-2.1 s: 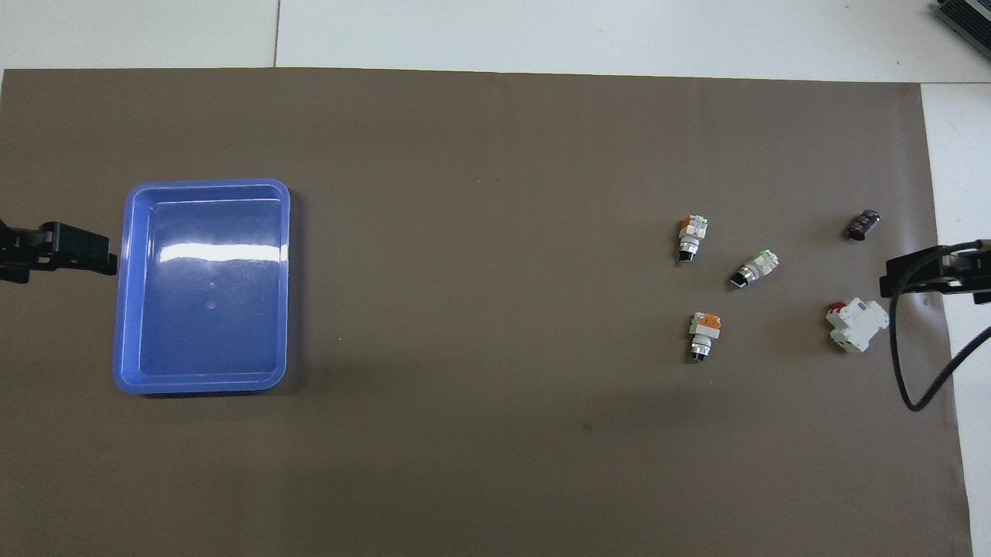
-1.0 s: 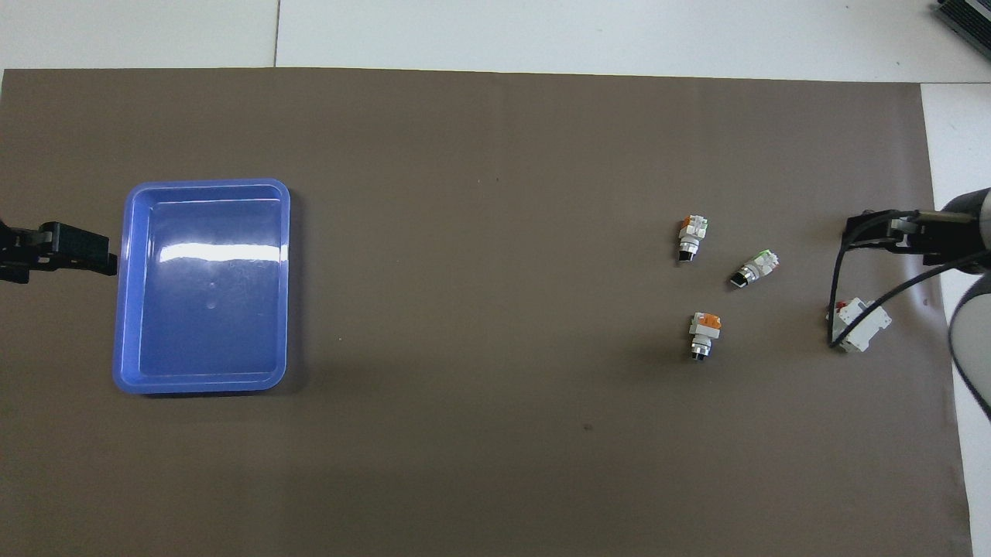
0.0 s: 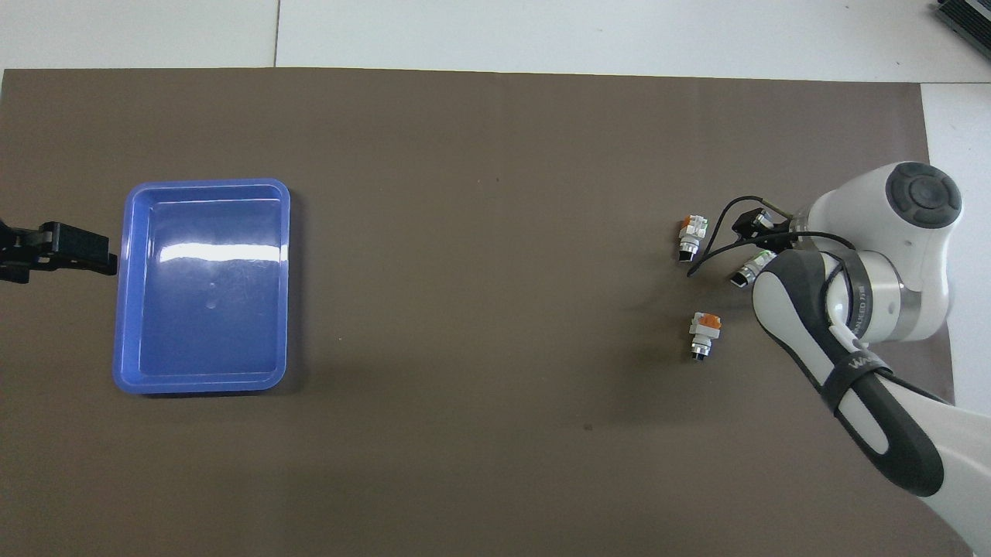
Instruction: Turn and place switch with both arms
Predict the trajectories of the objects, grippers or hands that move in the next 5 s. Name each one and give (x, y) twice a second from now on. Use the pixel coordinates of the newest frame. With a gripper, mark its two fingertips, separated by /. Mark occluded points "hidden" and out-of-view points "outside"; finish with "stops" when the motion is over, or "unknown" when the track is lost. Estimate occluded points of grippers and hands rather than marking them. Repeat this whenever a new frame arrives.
white rotary switch with black knob: (754, 269) (754, 269) (754, 269) (756, 274) (752, 264) (681, 248) (571, 233) (470, 239) (414, 247) (397, 248) (397, 249)
robot's left gripper: (107, 264)/(22, 272) (107, 264)/(22, 272) (107, 264)/(22, 272) (107, 264)/(22, 272) (107, 264)/(22, 272) (112, 263)/(27, 271) (164, 227)/(98, 248) (241, 197)/(205, 238) (294, 193)/(277, 235) (346, 211)/(334, 243) (350, 221)/(340, 249)
robot's right gripper: (783, 275)/(738, 242) (784, 288)/(742, 252) (783, 287)/(743, 251) (771, 285)/(744, 259) (754, 271)/(741, 257) (709, 253)/(700, 233) (579, 246)/(573, 221) (455, 258)/(453, 230) (400, 258)/(400, 230) stops

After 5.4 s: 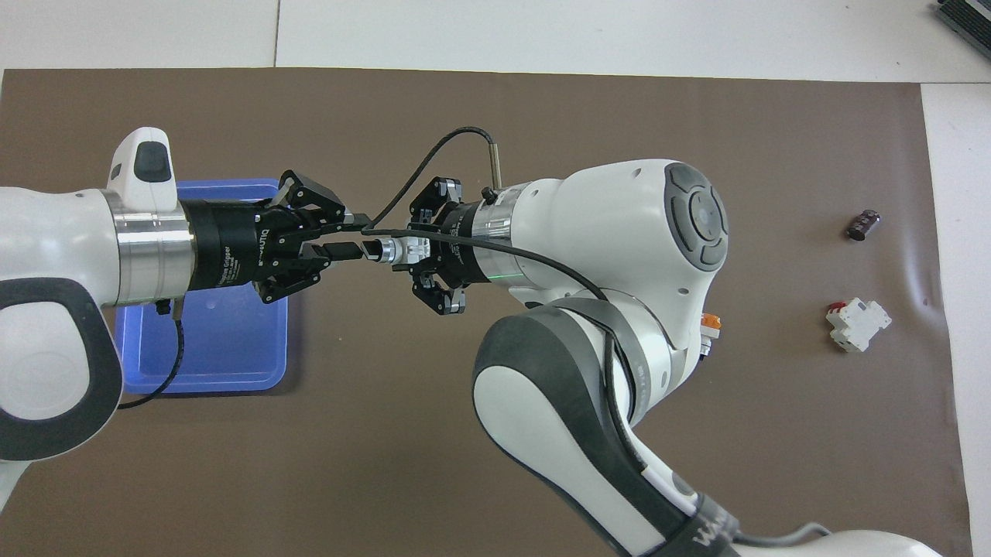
white rotary switch with black knob: (398, 249) (398, 249) (400, 248) (404, 246) (404, 246) (406, 244) (411, 239) (412, 235) (410, 235) (404, 232) (394, 227)
robot's left gripper: (367, 221)/(357, 247) (366, 222)/(358, 244) (373, 223)/(365, 244) (374, 231)/(370, 241) (374, 233)/(371, 240) (374, 234)/(373, 242) (377, 236)/(378, 244) (377, 238)/(381, 244) (377, 242)/(382, 246) (372, 241)/(377, 244) (370, 237)/(376, 240)

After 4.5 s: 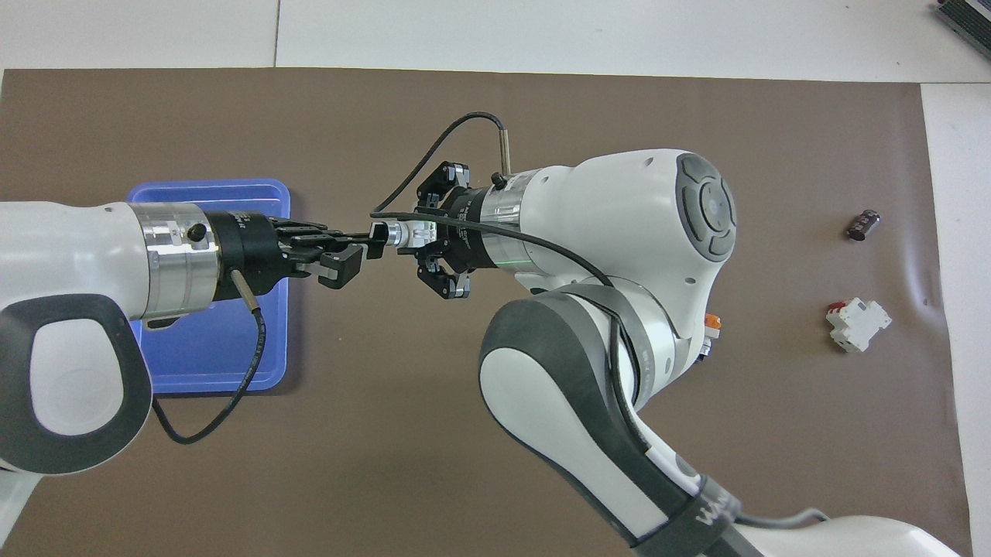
white rotary switch with black knob: (404, 232) (398, 229) (350, 210) (215, 235) (141, 265) (146, 293) (151, 332) (190, 350) stops
robot's left gripper: (373, 241)/(378, 244) (371, 238)/(376, 241) (324, 217)/(329, 220) (188, 240)/(193, 244) (102, 267)/(105, 273) (111, 290)/(111, 296) (114, 320)/(110, 326) (108, 265)/(75, 293) (154, 239)/(112, 251) (127, 246)/(76, 254) (118, 229)/(44, 230)
robot's right gripper: (402, 248)/(402, 221) (401, 248)/(400, 218) (410, 292)/(404, 214) (505, 278)/(472, 204) (659, 217)/(600, 174) (812, 218)/(737, 194) (905, 251)/(821, 238) (933, 262)/(846, 249) (936, 264)/(849, 252) (966, 274)/(878, 268) (967, 282)/(879, 276)

